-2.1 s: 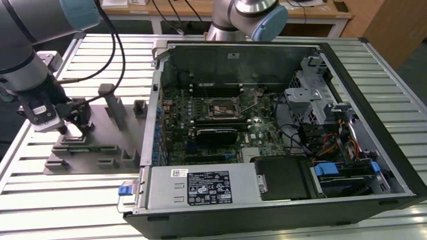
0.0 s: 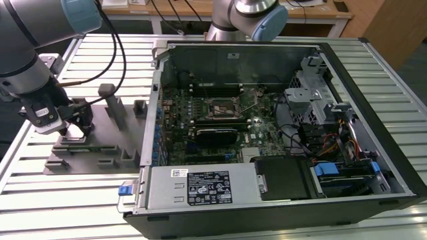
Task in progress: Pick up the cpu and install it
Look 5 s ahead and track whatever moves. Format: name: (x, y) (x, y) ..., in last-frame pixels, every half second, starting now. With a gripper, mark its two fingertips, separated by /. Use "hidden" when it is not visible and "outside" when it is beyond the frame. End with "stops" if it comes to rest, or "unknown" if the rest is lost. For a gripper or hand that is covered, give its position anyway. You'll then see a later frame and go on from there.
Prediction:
silver square CPU: (74, 133) (74, 133) (74, 133) (74, 132) (72, 130) (71, 128) (69, 125) (67, 121) (64, 117) (61, 113) (57, 108)
gripper: (89, 135)/(68, 135) (89, 135)/(68, 135) (89, 135)/(68, 135) (88, 135)/(70, 135) (88, 134)/(70, 135) (86, 132)/(67, 132) (84, 128)/(65, 129) (81, 125)/(62, 125) (79, 121)/(59, 121) (77, 117)/(57, 117) (74, 112)/(53, 113)

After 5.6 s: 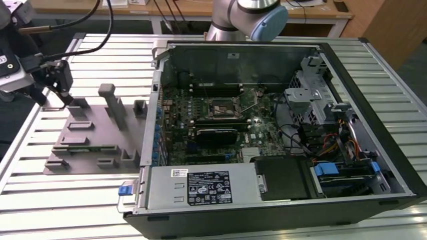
silver square CPU: (53, 102) (50, 96) (46, 90) (42, 83) (38, 77) (36, 73) (36, 70) (36, 68) (40, 67) (47, 67) (55, 67)
gripper: (71, 106)/(49, 106) (68, 100)/(46, 101) (65, 94)/(43, 95) (61, 87)/(39, 88) (58, 81)/(35, 82) (55, 74)/(32, 76) (54, 71)/(30, 73) (55, 71)/(31, 73) (61, 71)/(37, 73) (68, 71)/(44, 73) (75, 71)/(51, 73)

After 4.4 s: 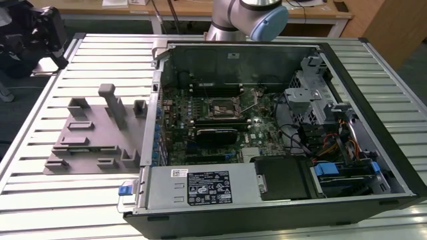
silver square CPU: (46, 67) (53, 67) (60, 67) (68, 66) (75, 66) (81, 66) (87, 66) (92, 66) (97, 66) (102, 66) (107, 66)
gripper: (66, 71)/(43, 73) (73, 71)/(50, 73) (80, 71)/(57, 73) (87, 71)/(64, 73) (94, 71)/(70, 73) (100, 71)/(76, 73) (105, 71)/(82, 73) (110, 71)/(87, 73) (115, 71)/(92, 73) (120, 71)/(97, 73) (125, 71)/(102, 73)

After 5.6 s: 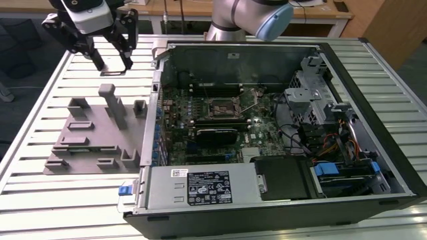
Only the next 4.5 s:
silver square CPU: (113, 66) (118, 66) (123, 66) (128, 66) (133, 66) (139, 66) (144, 66) (149, 66) (155, 66) (159, 66)
gripper: (130, 71)/(107, 73) (135, 71)/(112, 73) (139, 71)/(116, 73) (144, 71)/(121, 73) (149, 71)/(126, 73) (154, 72)/(131, 73) (159, 72)/(136, 73) (164, 72)/(141, 73) (170, 72)/(147, 73) (175, 72)/(153, 73)

